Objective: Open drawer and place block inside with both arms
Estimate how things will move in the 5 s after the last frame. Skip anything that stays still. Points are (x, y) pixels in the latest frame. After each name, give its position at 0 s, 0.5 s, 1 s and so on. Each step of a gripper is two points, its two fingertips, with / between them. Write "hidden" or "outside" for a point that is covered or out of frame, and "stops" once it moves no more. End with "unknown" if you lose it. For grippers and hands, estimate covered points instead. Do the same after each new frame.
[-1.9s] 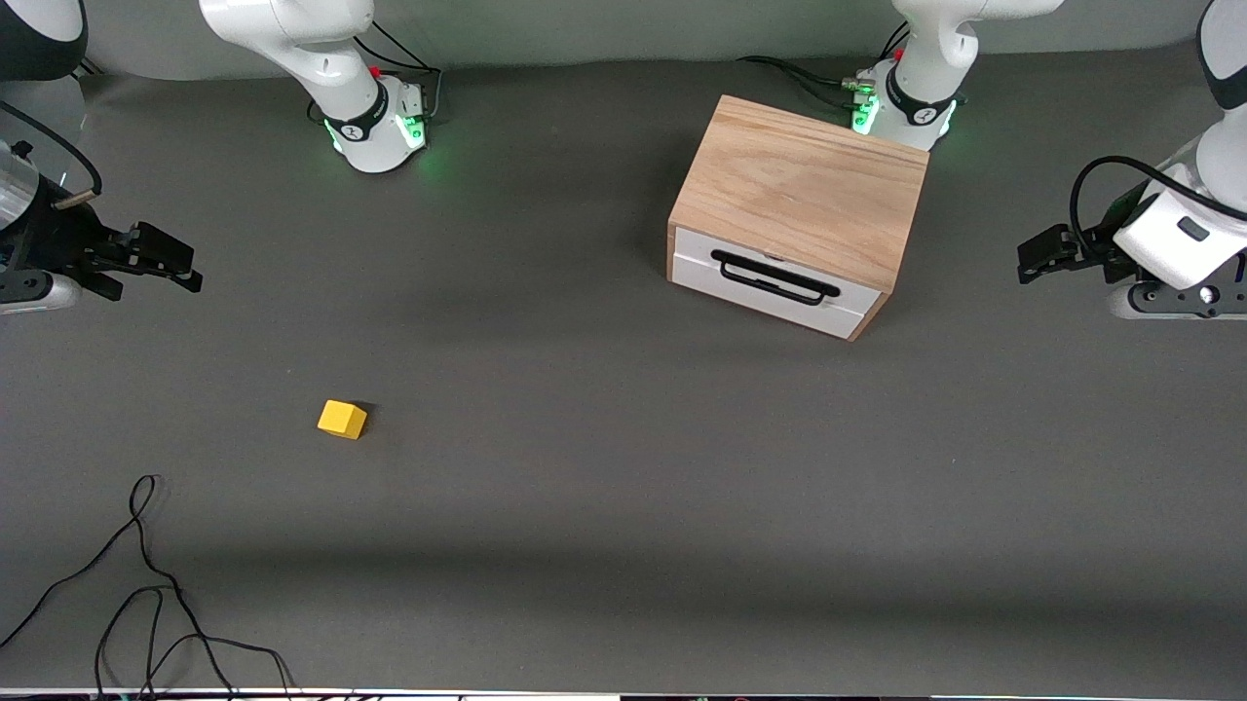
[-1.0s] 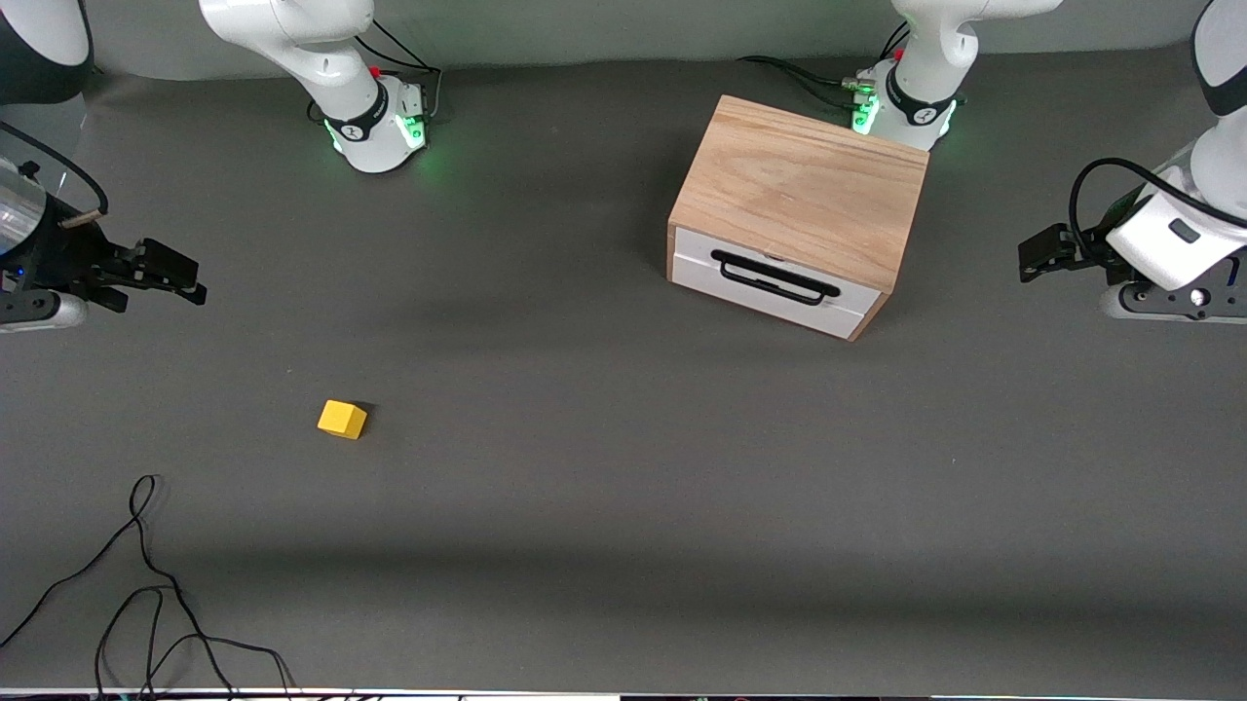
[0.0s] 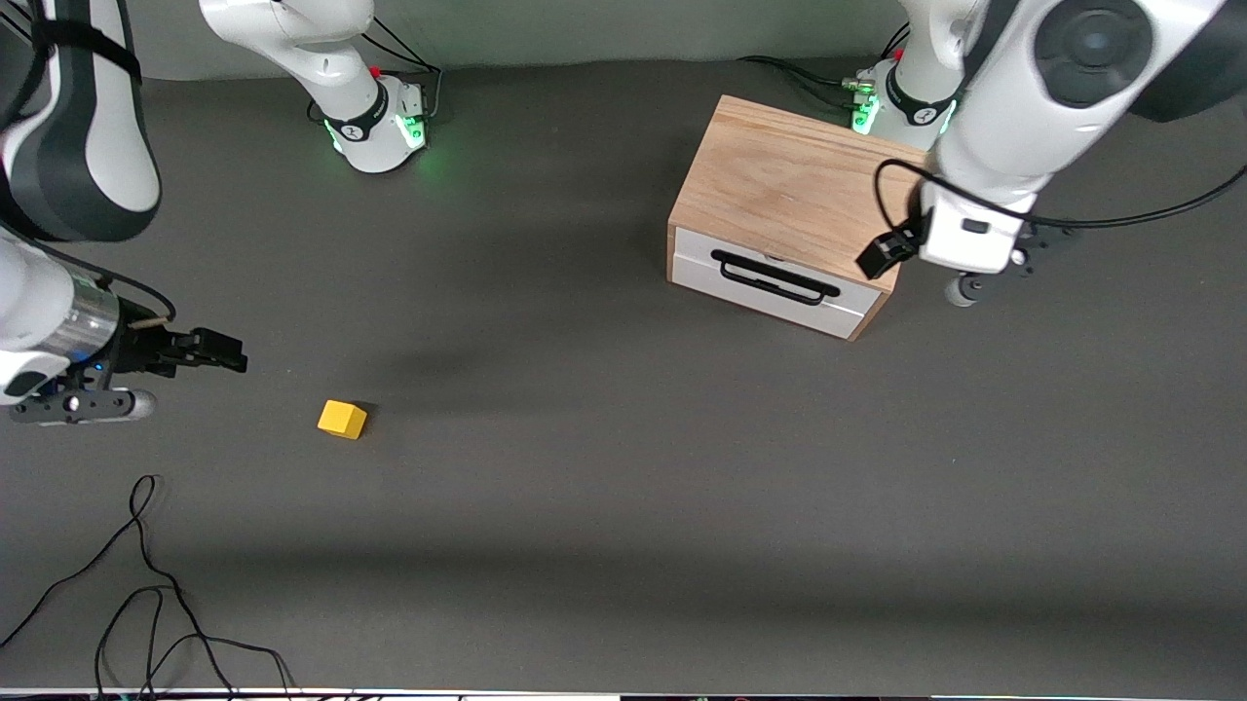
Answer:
yellow block: (343, 419) (343, 419) (343, 419) (343, 419) (343, 419) (343, 419) (343, 419) (343, 419) (338, 419) (310, 413) (253, 396)
white-fronted wooden drawer: (791, 238) (791, 238) (791, 238) (791, 238) (791, 238) (791, 238) (790, 240) (789, 241) (782, 258) (776, 275) (772, 286)
robot's left gripper: (873, 271)/(934, 233) (788, 261)/(821, 203) (765, 292)/(783, 231) (764, 324)/(786, 268) (763, 331)/(785, 278) (758, 335)/(780, 283) (754, 339)/(775, 289) (750, 346)/(772, 295) (742, 366)/(764, 315) (733, 386)/(755, 335) (728, 397)/(750, 347)
robot's right gripper: (178, 370)/(243, 366) (216, 387)/(274, 391) (240, 404)/(294, 410) (267, 427)/(318, 432) (293, 430)/(342, 435) (317, 432)/(364, 437) (323, 426)/(370, 431) (330, 424)/(362, 427) (330, 425)/(357, 428) (302, 419)/(332, 422) (242, 400)/(278, 405)

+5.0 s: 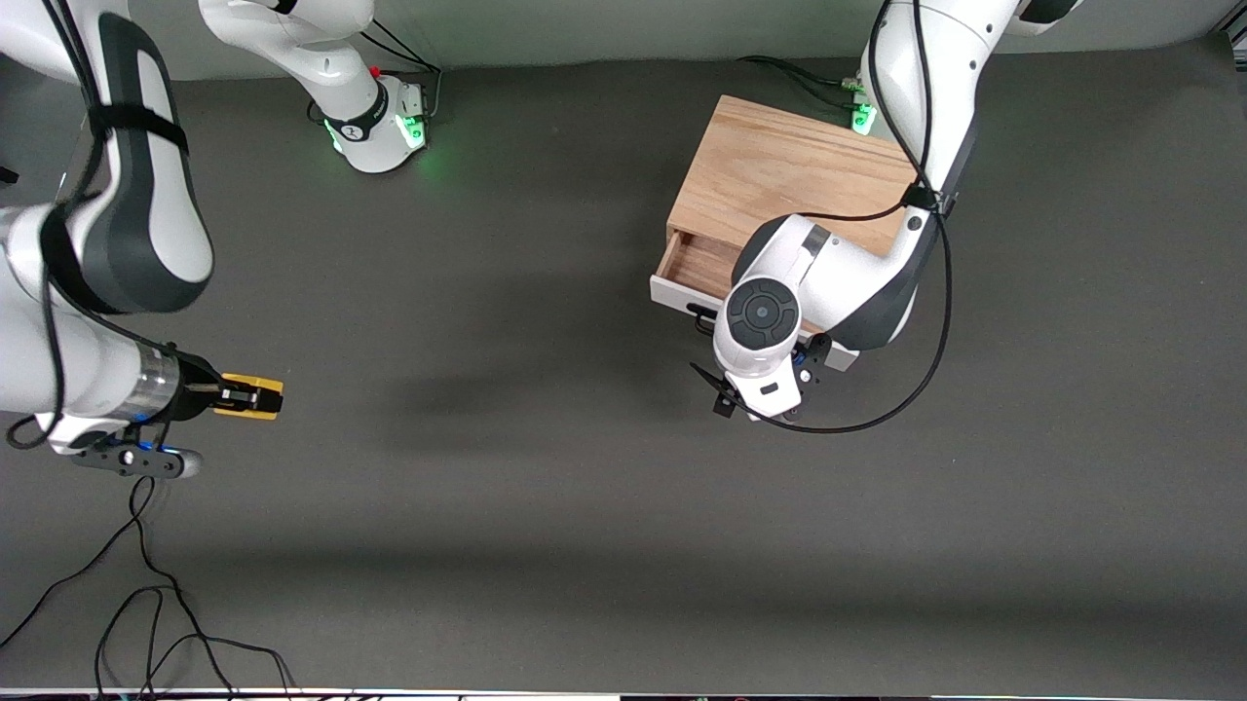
yellow block: (249, 395) (317, 374) (384, 357) (477, 340) (597, 319) (717, 299) (729, 302) stops
white-fronted wooden drawer: (772, 286) (763, 306) (757, 319) stops
robot's left gripper: (728, 398)/(750, 347) (718, 418)/(740, 367) (705, 445)/(728, 394) (744, 458)/(771, 403) (943, 378)/(998, 332) (1026, 295)/(1098, 274) (1019, 259)/(1097, 259) (1027, 265)/(1106, 268) (1035, 297)/(1116, 300) stops
robot's right gripper: (242, 398)/(277, 403) (300, 375)/(335, 386) (368, 354)/(402, 368) (465, 341)/(499, 358) (612, 322)/(645, 338) (699, 306)/(730, 316) (710, 305)/(739, 316) (710, 300)/(742, 313) (706, 294)/(755, 315) (665, 313)/(719, 339) (456, 354)/(514, 387)

